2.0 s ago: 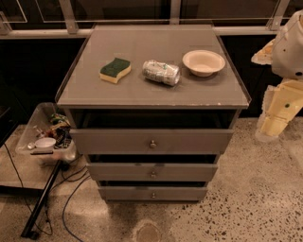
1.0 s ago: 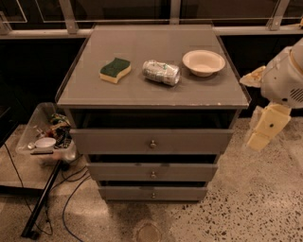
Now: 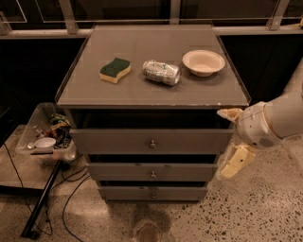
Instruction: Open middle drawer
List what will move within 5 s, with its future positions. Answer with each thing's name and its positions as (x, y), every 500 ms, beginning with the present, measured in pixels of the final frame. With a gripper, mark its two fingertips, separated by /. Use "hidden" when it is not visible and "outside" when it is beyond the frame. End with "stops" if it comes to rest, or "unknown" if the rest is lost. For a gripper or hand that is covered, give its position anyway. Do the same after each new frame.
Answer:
robot gripper: (217, 112)/(222, 178) (212, 121)/(215, 184) (210, 125)/(212, 185) (208, 131)/(209, 187) (206, 138)/(205, 191) (197, 148)/(198, 199) (189, 156)/(187, 205) (186, 159)/(183, 208) (185, 163)/(181, 210) (187, 161)/(180, 207) (186, 157)/(178, 203)

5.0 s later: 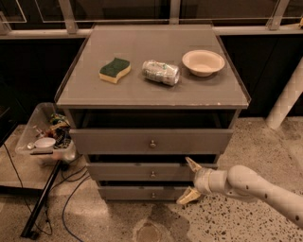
robot gripper: (186, 157)/(178, 203) (183, 154)/(175, 197) (183, 152)/(175, 192) (184, 153)/(177, 193) (184, 154)/(176, 191) (182, 156)/(176, 185) (178, 162)/(176, 175) (178, 164)/(176, 177) (178, 166)/(176, 179) (178, 168)/(176, 181) (179, 171)/(177, 184)

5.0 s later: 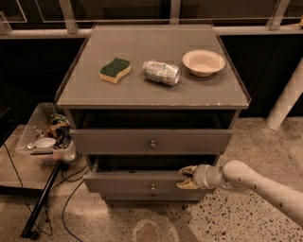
gray drawer with knob: (152, 175) (152, 176) (152, 175) (152, 175) (152, 178) (151, 180) (151, 180) (151, 180) (151, 181) (151, 182) (151, 185)
robot gripper: (179, 171)/(177, 184) (179, 172)/(177, 185) (180, 169)/(177, 186) (181, 169)/(178, 187) (183, 176)/(180, 191) (184, 180)/(182, 194) (184, 180)/(182, 194) (185, 181)/(182, 195) (186, 183)/(183, 197) (187, 185)/(185, 199) (187, 190)/(184, 204)

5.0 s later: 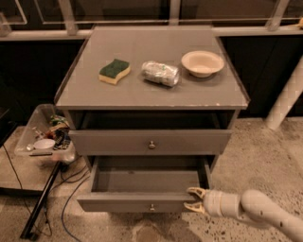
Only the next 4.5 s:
gray drawer with knob: (151, 185) (151, 185) (151, 185) (151, 185) (151, 186) (151, 189) (151, 190) stops
robot gripper: (187, 190)/(184, 204) (187, 191)/(184, 205) (187, 191)/(184, 206) (187, 188)/(183, 209) (189, 191)/(186, 207) (191, 198)/(189, 212) (191, 200)/(190, 215) (195, 205)/(194, 216) (196, 206)/(195, 222) (197, 205)/(194, 230)

